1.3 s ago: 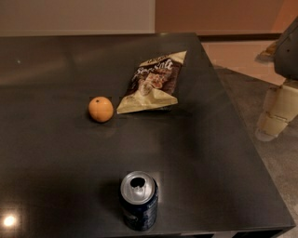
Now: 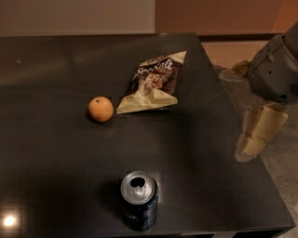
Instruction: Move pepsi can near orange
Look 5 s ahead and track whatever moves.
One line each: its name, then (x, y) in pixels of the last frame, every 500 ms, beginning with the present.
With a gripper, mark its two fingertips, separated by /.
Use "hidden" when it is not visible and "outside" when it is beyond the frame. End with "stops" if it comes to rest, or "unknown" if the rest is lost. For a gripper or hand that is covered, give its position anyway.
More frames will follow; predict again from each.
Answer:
blue pepsi can: (139, 201) (139, 201) (139, 201) (139, 201) (139, 201) (139, 201) (139, 201) (138, 199) (142, 184) (146, 155) (146, 131)
robot gripper: (220, 76)/(238, 159) (195, 90)/(222, 181) (173, 107)/(206, 203) (154, 124)/(190, 222) (139, 135)/(180, 233) (126, 144)/(170, 236) (119, 158)/(157, 236) (119, 172)/(140, 228) (125, 162)/(137, 206) (131, 135)/(138, 172) (132, 113)/(136, 143)

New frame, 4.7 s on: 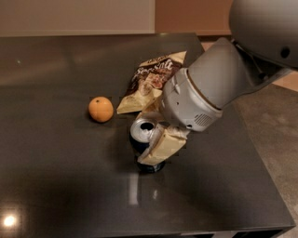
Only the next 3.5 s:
blue pepsi can: (148, 146) (144, 125) (140, 114) (137, 108) (133, 107) (130, 107) (127, 108) (125, 107)
robot gripper: (133, 126)/(139, 161) (130, 107)/(134, 136) (127, 97)/(129, 122) (124, 91)/(125, 114) (121, 91)/(122, 113) (119, 91)/(119, 113) (117, 92)/(117, 113) (116, 92)/(116, 113)

